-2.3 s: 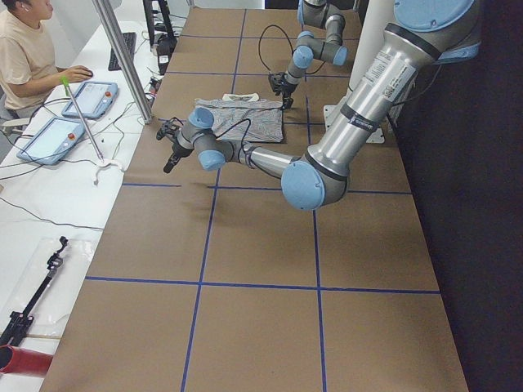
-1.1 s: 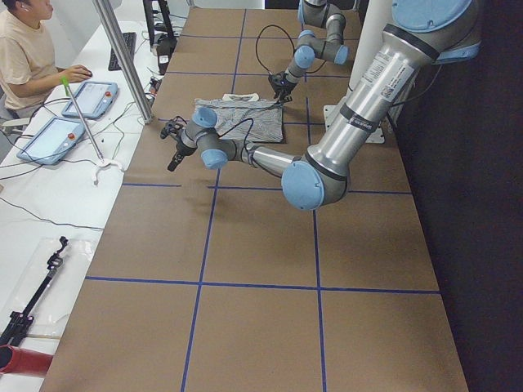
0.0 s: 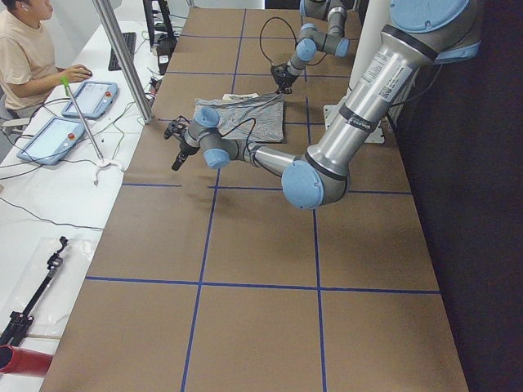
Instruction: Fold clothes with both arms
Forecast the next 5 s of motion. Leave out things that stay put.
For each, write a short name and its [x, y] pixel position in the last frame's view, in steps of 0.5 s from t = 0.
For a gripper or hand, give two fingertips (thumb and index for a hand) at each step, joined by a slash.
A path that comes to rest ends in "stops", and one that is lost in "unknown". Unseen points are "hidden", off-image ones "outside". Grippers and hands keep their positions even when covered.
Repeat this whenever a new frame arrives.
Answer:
human hand on the right: [84, 69]/[92, 73] [84, 69]/[92, 72] [84, 69]/[92, 72] [83, 69]/[92, 72] [83, 69]/[92, 72] [83, 69]/[92, 72] [83, 68]/[91, 72] [82, 68]/[90, 71] [80, 68]/[88, 70] [61, 64]/[69, 66] [43, 61]/[50, 62]
robot's right gripper: [278, 94]/[278, 94] [279, 93]/[278, 89] [275, 97]/[270, 83] [273, 102]/[271, 96] [271, 97]/[271, 97] [273, 92]/[273, 92] [274, 93]/[272, 89] [258, 95]/[255, 82] [245, 102]/[243, 89] [246, 103]/[243, 89] [242, 94]/[238, 80]

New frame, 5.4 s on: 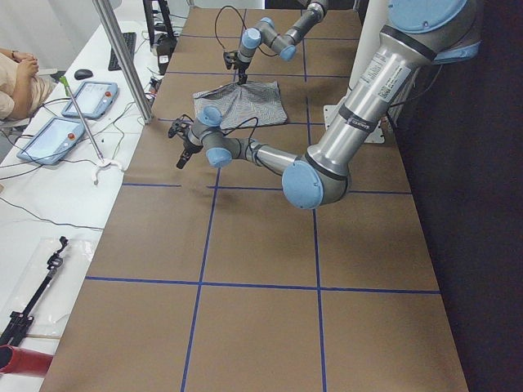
human hand on the right: [29, 59]/[36, 59] [26, 59]/[33, 59] [24, 59]/[30, 58] [22, 59]/[28, 58] [22, 58]/[28, 57] [22, 57]/[27, 56] stops
human hand on the left: [27, 59]/[36, 61] [25, 60]/[34, 62] [22, 61]/[31, 62] [20, 61]/[29, 63] [18, 59]/[27, 61] [17, 58]/[26, 59] stops
robot's left gripper: [180, 167]/[189, 153] [180, 167]/[189, 152] [180, 163]/[189, 148] [202, 145]/[208, 128] [255, 130]/[255, 113] [279, 126]/[276, 113] stops
robot's right gripper: [240, 86]/[236, 72] [237, 79]/[233, 66] [230, 81]/[227, 68] [232, 84]/[230, 75] [245, 70]/[246, 64] stops

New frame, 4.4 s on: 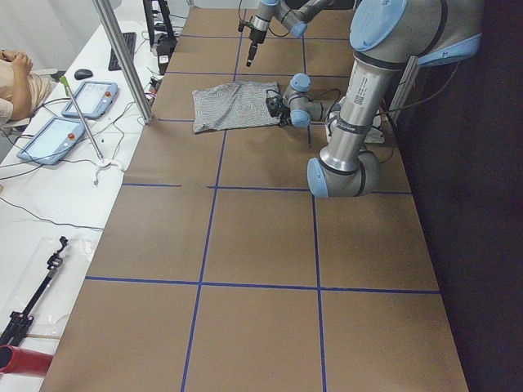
robot's left gripper: [280, 125]/[277, 116] [281, 123]/[278, 115] [281, 120]/[281, 119] [282, 120]/[282, 120] [281, 122]/[281, 121] [280, 128]/[280, 127] [282, 131]/[282, 131] stops
robot's right gripper: [248, 68]/[249, 62] [248, 67]/[249, 62] [248, 68]/[249, 62] [248, 68]/[249, 62] [249, 69]/[251, 64] [263, 82]/[266, 78] [272, 89]/[277, 85] [276, 97]/[283, 93] [278, 101]/[285, 96] [280, 104]/[286, 98] [281, 106]/[288, 100]

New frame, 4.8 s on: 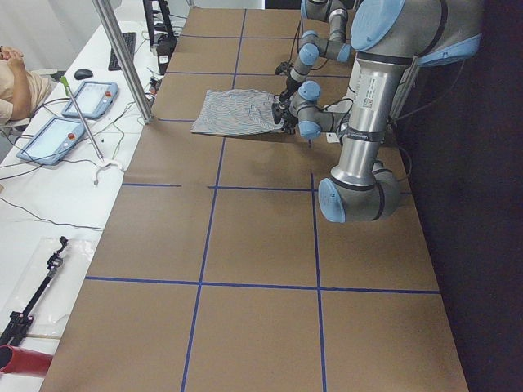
striped shirt: [240, 114] [241, 114] [242, 114] [243, 114] [247, 114] [258, 117] [260, 119] [258, 121] stops
robot's left gripper: [283, 129]/[283, 129] [284, 129]/[284, 129] [284, 129]/[284, 129] [284, 128]/[284, 127] [286, 119]/[286, 118] [297, 104]/[297, 103] [291, 105]/[291, 105] [270, 109]/[270, 108] [250, 118]/[250, 118] [243, 126]/[243, 125] [240, 132]/[240, 132]
robot's right gripper: [281, 105]/[287, 100] [282, 107]/[288, 101] [284, 107]/[288, 103] [285, 106]/[286, 105] [287, 96]/[287, 96] [300, 80]/[300, 80] [297, 84]/[297, 83] [276, 91]/[276, 91] [262, 95]/[262, 95] [251, 102]/[251, 101] [248, 103]/[248, 103]

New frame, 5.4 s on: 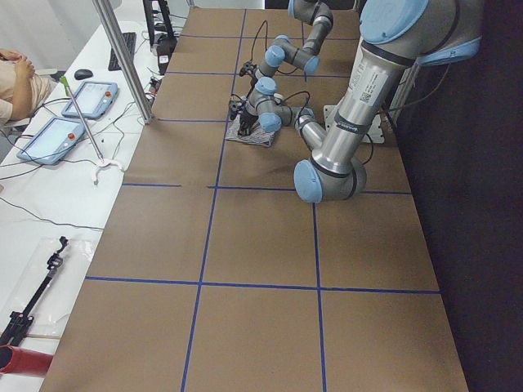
robot's left gripper: [240, 134]/[240, 134] [237, 135]/[237, 132] [220, 147]/[225, 132] [218, 148]/[223, 133] [218, 149]/[224, 134] [219, 148]/[224, 133] [220, 147]/[224, 132] [224, 144]/[227, 128] stops
robot's right gripper: [248, 103]/[248, 103] [247, 106]/[248, 104] [245, 111]/[250, 102] [256, 117]/[259, 105] [258, 118]/[258, 106] [241, 112]/[243, 98] [224, 101]/[226, 88] [223, 96]/[223, 84] [235, 97]/[236, 85] [246, 103]/[246, 88] [239, 91]/[237, 76]

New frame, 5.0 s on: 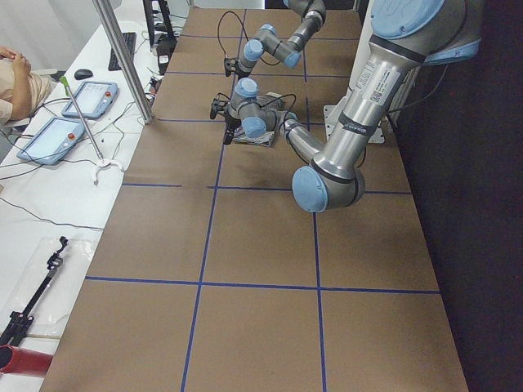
robot's right gripper: [240, 92]/[238, 77] [234, 92]/[233, 79] [239, 103]/[241, 95] [243, 105]/[244, 99] [243, 106]/[245, 101] [243, 107]/[245, 102] [244, 107]/[245, 103] [244, 106]/[245, 105] [244, 104]/[244, 104] [242, 102]/[242, 102] [238, 101]/[239, 98]

